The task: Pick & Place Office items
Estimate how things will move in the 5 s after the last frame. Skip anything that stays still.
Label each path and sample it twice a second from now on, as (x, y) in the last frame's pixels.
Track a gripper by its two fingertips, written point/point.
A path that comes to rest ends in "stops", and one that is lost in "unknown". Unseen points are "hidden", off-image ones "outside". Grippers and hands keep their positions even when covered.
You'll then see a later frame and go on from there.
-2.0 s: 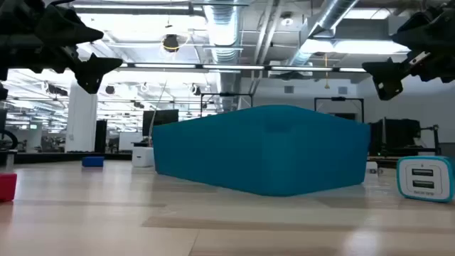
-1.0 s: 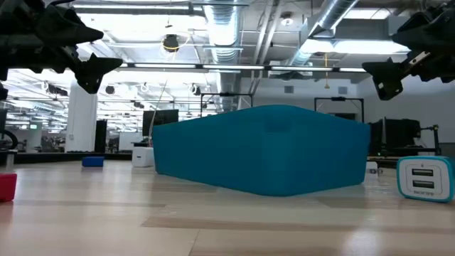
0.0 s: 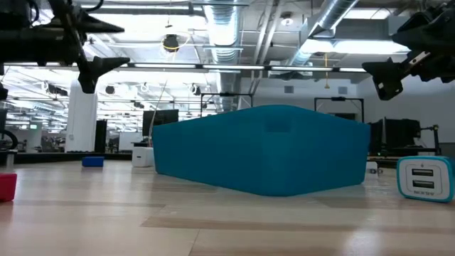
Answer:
robot's left gripper: (131, 59)/(126, 31) (129, 64)/(128, 36) (133, 53)/(128, 25) (139, 33)/outside outside outside outside outside outside outside outside
robot's right gripper: (392, 41)/(364, 67) (363, 28)/(349, 56) (356, 23)/(347, 53) outside outside outside outside outside outside outside outside

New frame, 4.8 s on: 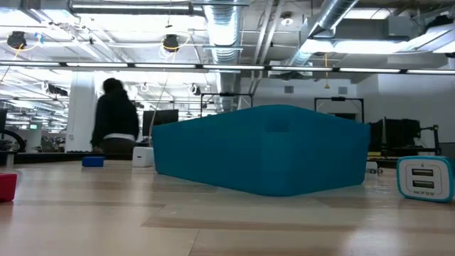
robot's left gripper: outside outside outside outside outside outside (152, 2)/outside stops
robot's right gripper: outside outside outside outside (258, 77)/(265, 86) (244, 116)/(250, 120) (244, 134)/(250, 136) (242, 133)/(250, 136) (255, 120)/(262, 124) (298, 102)/(303, 108) (360, 112)/(363, 117)

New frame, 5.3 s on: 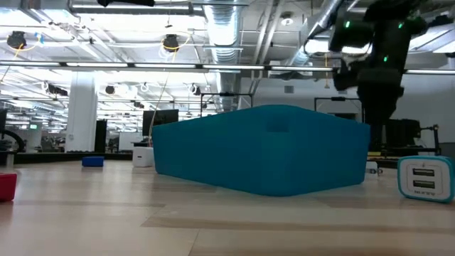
black USB flash drive: hidden hidden hidden hidden (380, 148) (335, 126) (280, 98) hidden hidden hidden hidden
robot's left gripper: (156, 3)/outside (160, 6)/outside (161, 7)/outside (161, 7)/outside (161, 7)/outside (161, 8)/outside (162, 13)/outside stops
robot's right gripper: (367, 138)/(369, 140) (364, 168)/(364, 168) (364, 177)/(363, 175) (363, 177)/(363, 176) (369, 162)/(370, 163) (349, 93)/(354, 103) (269, 79)/(275, 87) (243, 110)/(249, 113) (237, 135)/(243, 137) (240, 136)/(245, 138) (243, 137)/(249, 138)

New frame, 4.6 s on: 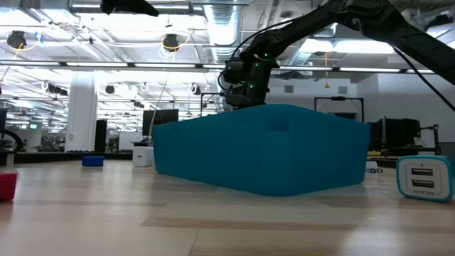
robot's right gripper: (241, 137)/(246, 138) (243, 137)/(249, 139) (240, 136)/(247, 138) (252, 121)/(258, 124) (285, 90)/(288, 95) (324, 126)/(318, 129) (321, 145)/(302, 142) (319, 166)/(300, 162) (320, 175)/(306, 173) (304, 157)/(296, 156) (253, 92)/(254, 94)

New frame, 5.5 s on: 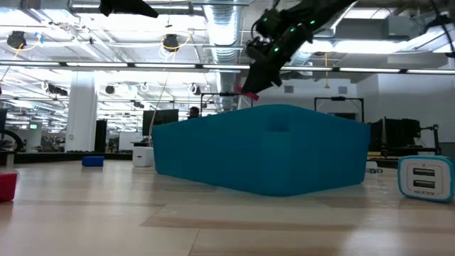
robot's left gripper: (159, 15)/outside (160, 15)/outside (159, 16)/outside (159, 16)/outside (159, 16)/outside (159, 17)/outside (157, 19)/(168, 1) (155, 22)/(165, 5) (148, 19)/outside (127, 41)/(104, 5) (98, 17)/outside
robot's right gripper: (241, 92)/(245, 95) (229, 122)/(233, 125) (233, 142)/(238, 144) (237, 149)/(242, 151) (237, 149)/(242, 151) (233, 148)/(239, 150) (233, 148)/(241, 150) (236, 128)/(243, 131) (239, 76)/(245, 83) (249, 40)/(255, 49) outside/(275, 11)

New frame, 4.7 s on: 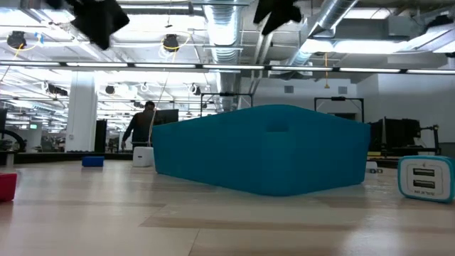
red USB flash drive: (3, 187) (3, 187) (3, 187) (3, 187) (3, 187) (6, 186) (91, 108) (176, 30) (198, 64) (220, 99) hidden
robot's left gripper: (104, 46)/(57, 6) (105, 40)/outside (65, 70)/outside (44, 123)/outside (16, 164)/outside outside (31, 171)/outside (178, 50)/(188, 22) (214, 82)/(226, 74) (220, 104)/(231, 96) (240, 125)/(252, 120)
robot's right gripper: (255, 24)/(262, 34) outside outside outside outside outside outside outside outside outside outside

